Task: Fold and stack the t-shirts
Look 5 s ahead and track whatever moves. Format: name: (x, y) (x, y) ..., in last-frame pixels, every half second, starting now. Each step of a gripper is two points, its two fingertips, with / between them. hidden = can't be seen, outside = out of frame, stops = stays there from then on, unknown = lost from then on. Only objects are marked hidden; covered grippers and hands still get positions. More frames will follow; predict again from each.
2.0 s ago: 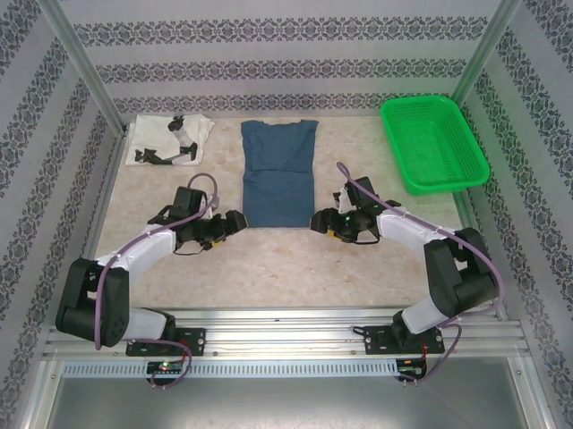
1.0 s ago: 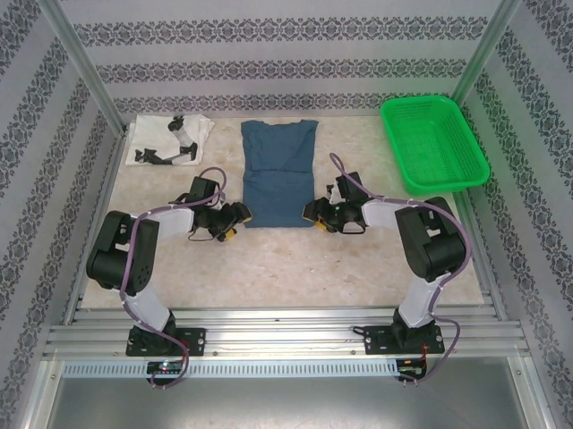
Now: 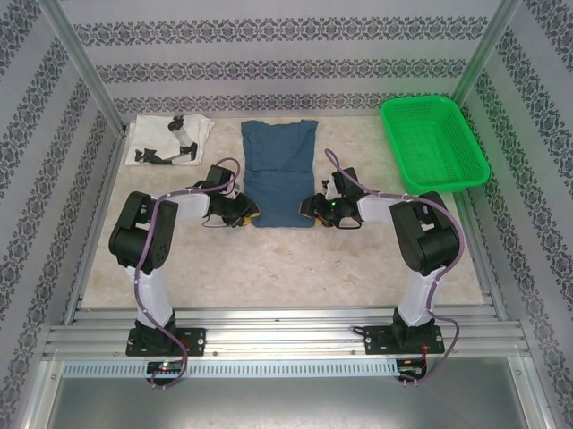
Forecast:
blue t-shirt: (278, 173) (282, 174) (278, 187) (272, 204) (270, 200) (268, 198) (268, 194) (269, 189) (269, 187) (268, 185) (267, 182)
robot's left gripper: (255, 218)/(259, 214) (262, 216)/(262, 215) (253, 228)/(253, 228) (242, 239)/(243, 239) (248, 218)/(249, 218) (239, 200)/(240, 200) (243, 182)/(243, 182) (244, 175)/(245, 175) (234, 169)/(243, 150) (222, 126)/(229, 119) (262, 182)/(263, 181)
robot's right gripper: (301, 213)/(310, 219) (301, 220)/(302, 220) (300, 230)/(300, 230) (303, 239)/(304, 239) (300, 210)/(301, 210) (292, 196)/(292, 196) (295, 183)/(295, 183) (297, 174)/(297, 175) (296, 155)/(303, 164) (300, 144)/(305, 148) (279, 175)/(279, 176)

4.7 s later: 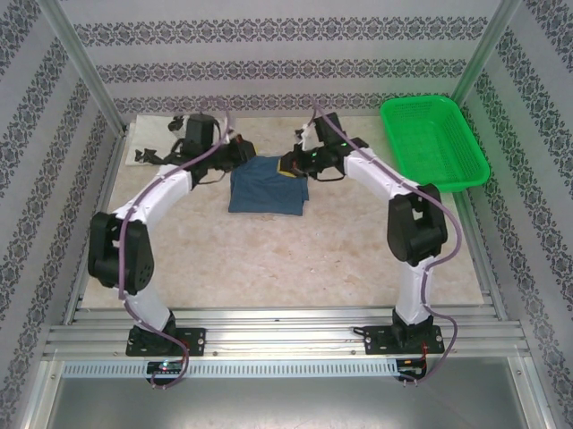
blue t-shirt: (268, 184) (267, 181) (266, 177) (266, 174) (266, 174) (266, 174) (267, 173) (263, 163) (258, 152) (239, 145) (217, 141)
robot's left gripper: (255, 151)/(255, 151) (262, 173)/(263, 172) (248, 156)/(251, 151) (221, 137)/(235, 121) (219, 189)/(236, 177) (221, 184)/(243, 177) (234, 177)/(254, 173) (242, 174)/(244, 174) (243, 137)/(245, 137) (230, 135)/(231, 135) (205, 123)/(206, 123)
robot's right gripper: (280, 169)/(280, 170) (283, 166)/(284, 167) (289, 148)/(292, 153) (294, 138)/(305, 149) (298, 155)/(311, 164) (299, 159)/(311, 167) (296, 168)/(309, 176) (297, 175)/(308, 183) stops

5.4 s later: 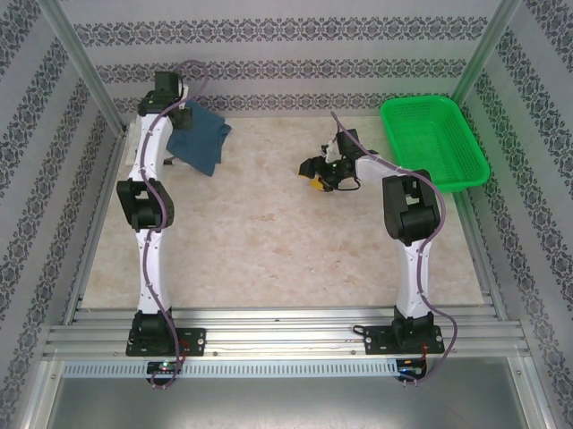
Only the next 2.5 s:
blue t-shirt: (198, 137) (178, 130) (173, 139) stops
robot's left gripper: (175, 120)/(177, 121) (150, 114)/(152, 114) (143, 133)/(165, 133) (89, 101)/(121, 91) (115, 163)/(146, 148) (158, 222)/(188, 217)
robot's right gripper: (299, 175)/(310, 184) (296, 179)/(307, 187) (289, 182)/(300, 190) (296, 184)/(314, 192) (378, 187)/(409, 196) (377, 205)/(409, 210)

